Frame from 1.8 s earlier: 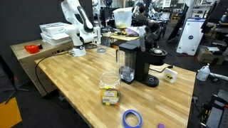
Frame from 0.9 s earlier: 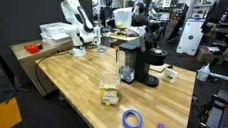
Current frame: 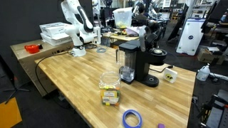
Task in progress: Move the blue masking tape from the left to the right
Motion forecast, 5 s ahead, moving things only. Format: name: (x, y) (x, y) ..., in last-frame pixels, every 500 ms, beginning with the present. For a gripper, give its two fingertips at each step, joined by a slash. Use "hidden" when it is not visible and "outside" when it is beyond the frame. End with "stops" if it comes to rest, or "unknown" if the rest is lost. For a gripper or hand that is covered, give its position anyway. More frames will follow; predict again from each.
gripper: (203, 28)/(204, 32) (203, 28)/(204, 32) (201, 30)/(202, 35) (188, 40)/(190, 48) (180, 44)/(181, 52) (177, 48)/(180, 57) (168, 63)/(174, 74) (168, 63)/(174, 74) (165, 61)/(171, 72) (154, 65)/(162, 76) (144, 72)/(152, 84)

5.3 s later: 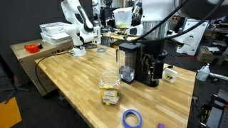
gripper: (144, 72)/(151, 84) (145, 71)/(149, 83) (148, 82)/(148, 94) (142, 87)/(141, 100) (142, 87)/(140, 100) (141, 95)/(139, 108) (141, 105)/(139, 118) (140, 105)/(139, 118) (142, 104)/(140, 117) (138, 108)/(135, 120) (139, 109)/(136, 122)

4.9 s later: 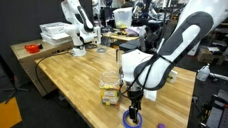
blue masking tape roll: (132, 119) (132, 119) (132, 119) (132, 120) (132, 121) (136, 121) (143, 117) (153, 110) (162, 103) (167, 100) (169, 100)
gripper: (139, 109)/(136, 121) (140, 108)/(138, 120) (139, 109)/(136, 120) (137, 110)/(135, 119) (136, 113)/(135, 115) (136, 113)/(136, 115) (144, 110)/(143, 112) (156, 102)/(155, 104) (167, 95)/(165, 97) (174, 95)/(172, 96) (175, 96)/(173, 96)

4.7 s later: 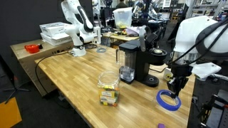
blue masking tape roll: (169, 100) (169, 100) (173, 99) (172, 97) (171, 96) (170, 91) (170, 86) (170, 86) (171, 87) (172, 89) (172, 91)
gripper: (175, 96)/(173, 96) (175, 96)/(174, 97) (182, 96)/(179, 96) (180, 94)/(177, 95) (180, 95)/(177, 95) (179, 90)/(176, 89) (180, 87)/(177, 87) (180, 88)/(177, 87) (180, 89)/(178, 88) (182, 92)/(179, 91) (180, 95)/(177, 93)

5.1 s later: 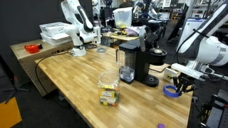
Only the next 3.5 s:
blue masking tape roll: (172, 91) (175, 97) (175, 99) stops
gripper: (180, 95)/(177, 94) (183, 102)/(181, 101) (185, 107)/(181, 103) (191, 111)/(178, 102) (190, 107)/(174, 96) (185, 103)/(170, 93) (184, 113)/(167, 104) (186, 117)/(168, 110)

